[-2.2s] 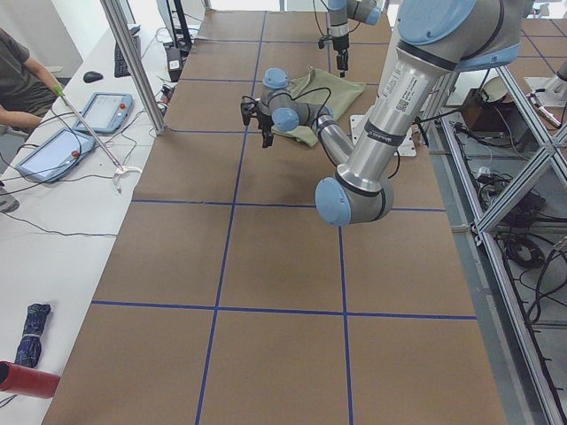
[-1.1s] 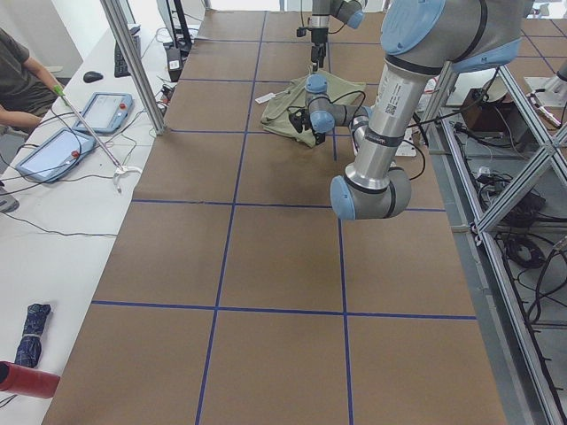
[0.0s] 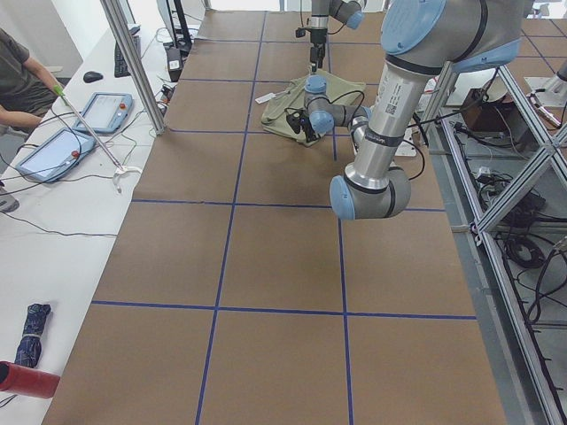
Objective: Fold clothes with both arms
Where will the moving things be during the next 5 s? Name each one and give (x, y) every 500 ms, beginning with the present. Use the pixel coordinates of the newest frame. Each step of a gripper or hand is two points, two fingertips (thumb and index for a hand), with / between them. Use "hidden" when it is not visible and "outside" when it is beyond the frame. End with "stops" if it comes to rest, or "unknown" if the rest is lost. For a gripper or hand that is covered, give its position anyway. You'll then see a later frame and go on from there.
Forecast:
olive green shirt: (311, 106) (300, 114) (289, 121) (279, 123) (269, 126) (260, 128) stops
robot's left gripper: (308, 142)/(307, 141) (287, 143)/(286, 143) (254, 151)/(254, 151) (221, 154)/(221, 153) (206, 140)/(206, 140) (200, 141)/(200, 139) (197, 156)/(200, 140) (212, 157)/(215, 139) (224, 138)/(227, 120) stops
robot's right gripper: (314, 73)/(320, 69) (312, 71)/(317, 68) (307, 72)/(313, 69) (303, 75)/(309, 72) (303, 75)/(309, 72) (302, 76)/(308, 73) (299, 81)/(302, 75) (294, 99)/(293, 89) (300, 110)/(297, 99) (300, 112)/(296, 100) (298, 108)/(294, 96)

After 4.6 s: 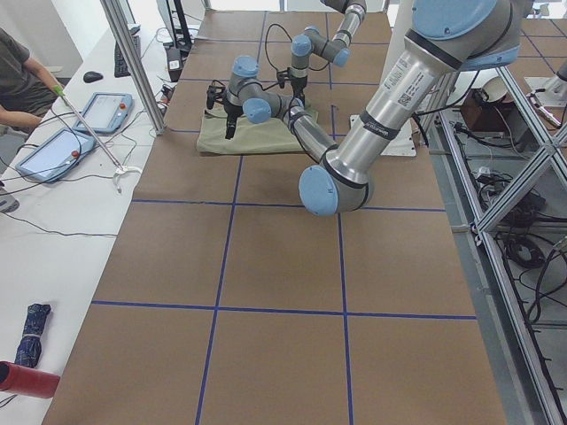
robot's left gripper: (228, 138)/(230, 121) (228, 137)/(230, 119) (229, 136)/(231, 118) (229, 133)/(231, 115) (231, 121)/(234, 102) (233, 114)/(237, 94) stops
robot's right gripper: (299, 111)/(295, 100) (298, 106)/(294, 95) (296, 94)/(293, 83) (282, 101)/(279, 90) (276, 108)/(272, 97) (268, 111)/(265, 99) (264, 108)/(261, 96) (261, 105)/(257, 93) (257, 103)/(253, 91) (243, 110)/(240, 97) (239, 114)/(236, 101)

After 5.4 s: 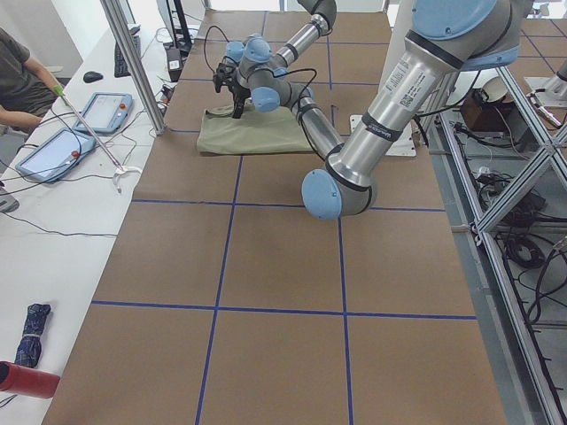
robot's left gripper: (234, 117)/(238, 98) (235, 117)/(238, 97) (235, 117)/(239, 97) (238, 122)/(241, 102) (263, 135)/(260, 116) (294, 140)/(286, 124) (316, 145)/(305, 131) (321, 149)/(310, 136) (317, 150)/(307, 139) stops
robot's right gripper: (238, 114)/(236, 101) (236, 110)/(233, 98) (232, 104)/(229, 91) (231, 101)/(227, 89) (247, 88)/(244, 78) (266, 74)/(265, 65) (274, 74)/(273, 65) stops

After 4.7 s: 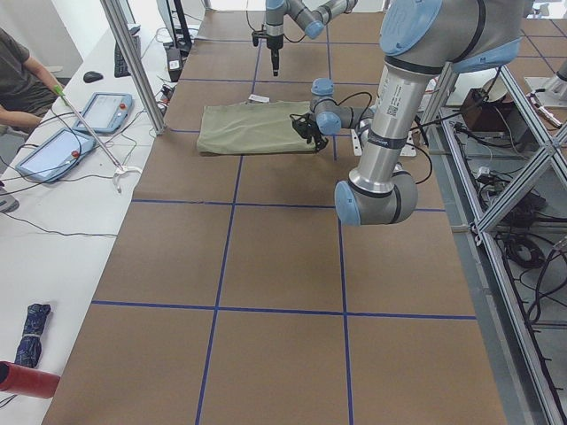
robot's left gripper: (316, 152)/(309, 143) (317, 151)/(310, 143) (315, 147)/(313, 145) (316, 140)/(315, 139) stops
robot's right gripper: (276, 76)/(275, 67) (276, 76)/(275, 67) (277, 76)/(276, 67) (280, 80)/(281, 71) (297, 92)/(302, 83) (307, 103)/(316, 94) (312, 108)/(320, 99) (311, 110)/(320, 101) (310, 114)/(319, 104) (311, 114)/(319, 105) (315, 113)/(317, 110)

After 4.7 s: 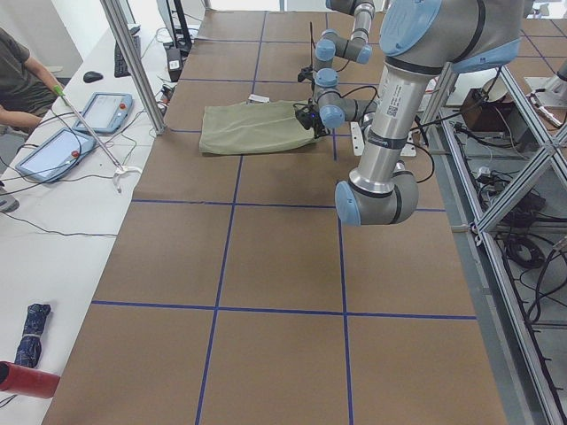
olive green shirt: (259, 127) (260, 127) (263, 127) (268, 128) (273, 131) (277, 133) (278, 135) (273, 135) stops
human hand on the right: (62, 89)/(60, 95) (62, 89)/(60, 95) outside outside outside outside (27, 58)/(24, 62) (62, 89)/(60, 95) stops
robot's left gripper: (316, 138)/(316, 137) (316, 137)/(316, 137) (316, 138)/(316, 137) (327, 132)/(327, 132) (351, 122)/(351, 122) (338, 122)/(338, 122) (306, 128)/(306, 127) (279, 137)/(279, 136) (244, 149)/(243, 146) (231, 161)/(226, 146) (222, 171)/(221, 153)
robot's right gripper: (313, 114)/(319, 107) (315, 112)/(316, 111) (314, 109)/(314, 109) (318, 104)/(319, 103) (334, 97)/(334, 96) (324, 96)/(324, 95) (293, 99)/(294, 99) (267, 108)/(268, 108) (248, 111)/(249, 111) (234, 103)/(244, 97) (228, 75)/(238, 68)

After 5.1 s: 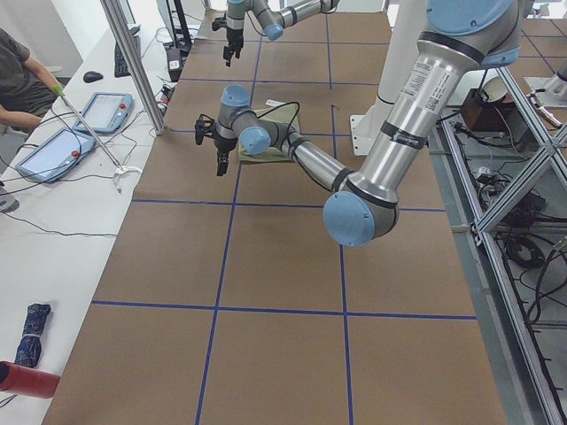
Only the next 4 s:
robot's left gripper: (218, 177)/(220, 158) (199, 219)/(209, 199) (205, 259)/(219, 234) (222, 286)/(233, 259) (232, 315)/(242, 286) (237, 316)/(248, 287) stops
robot's right gripper: (230, 64)/(238, 56) (246, 32)/(247, 24) (269, 11)/(268, 3) (279, 6)/outside (282, 7)/(282, 0) (284, 8)/(284, 1) stops

